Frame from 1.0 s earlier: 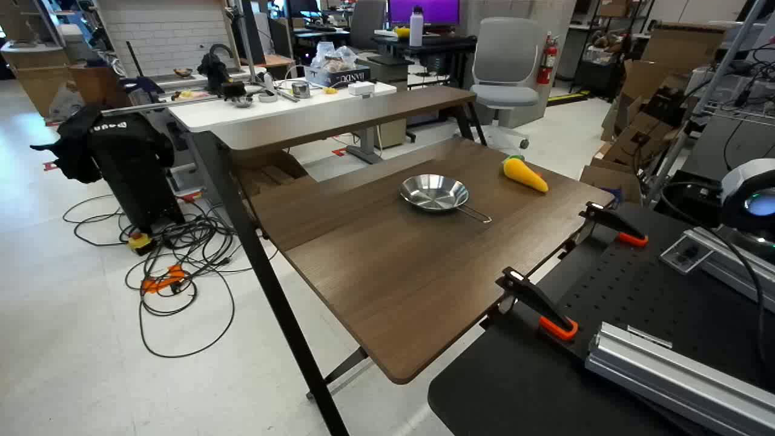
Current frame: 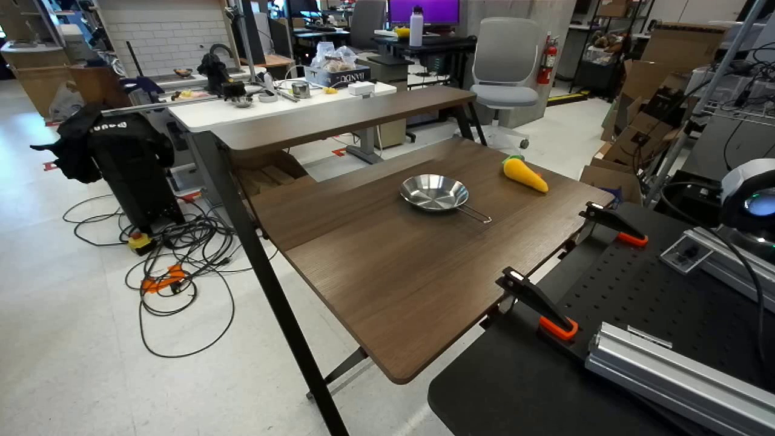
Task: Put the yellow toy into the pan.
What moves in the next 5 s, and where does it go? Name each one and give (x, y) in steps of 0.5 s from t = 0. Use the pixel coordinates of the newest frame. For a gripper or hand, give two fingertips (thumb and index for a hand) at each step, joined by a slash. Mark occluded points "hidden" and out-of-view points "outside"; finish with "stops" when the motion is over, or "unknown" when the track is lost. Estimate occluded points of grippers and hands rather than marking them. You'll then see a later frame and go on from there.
human hand: outside outside outside (763, 71)/(732, 91) (734, 89)/(704, 105) (704, 107)/(676, 119) (684, 121)/(656, 131) (676, 131)/(649, 142) (676, 138)/(649, 148) (669, 144)/(642, 153) (667, 149)/(641, 158)
gripper: outside outside (656, 12)/(624, 15) (636, 52)/(603, 58) (628, 84)/(596, 91) (597, 96)/(568, 104) (565, 122)/(538, 133) (546, 146)/(520, 159) (547, 155)/(522, 167) (549, 160)/(524, 171) (538, 168)/(516, 180)

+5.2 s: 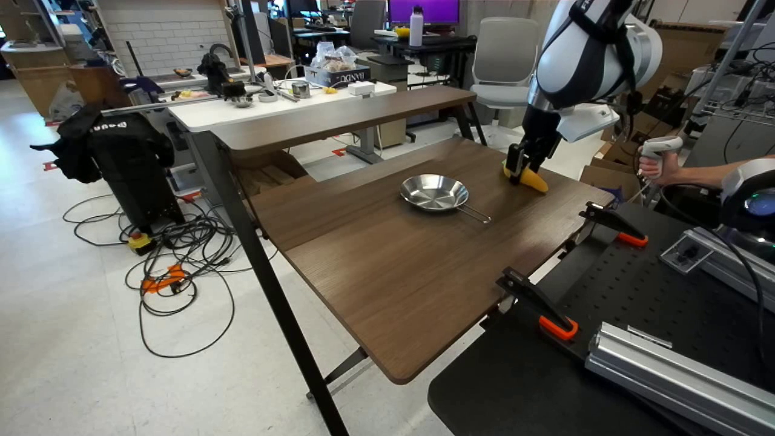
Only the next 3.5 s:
yellow plush carrot toy: (524, 174) (521, 174) (503, 163) (484, 150) (465, 150) (452, 160) (448, 175) (442, 191)
human hand: (666, 151)/(641, 160) (675, 139)/(647, 149) (685, 125)/(654, 131) (695, 111)/(662, 114) (698, 108)/(662, 110) (690, 116)/(653, 118) (682, 122)/(641, 122) (682, 122)/(639, 122)
gripper: (532, 174)/(514, 183) (519, 179)/(515, 181) (510, 174)/(507, 176) (485, 155)/(482, 156) (459, 152)/(456, 154) (447, 166)/(444, 167) (452, 173)/(445, 177) (460, 168)/(441, 180)

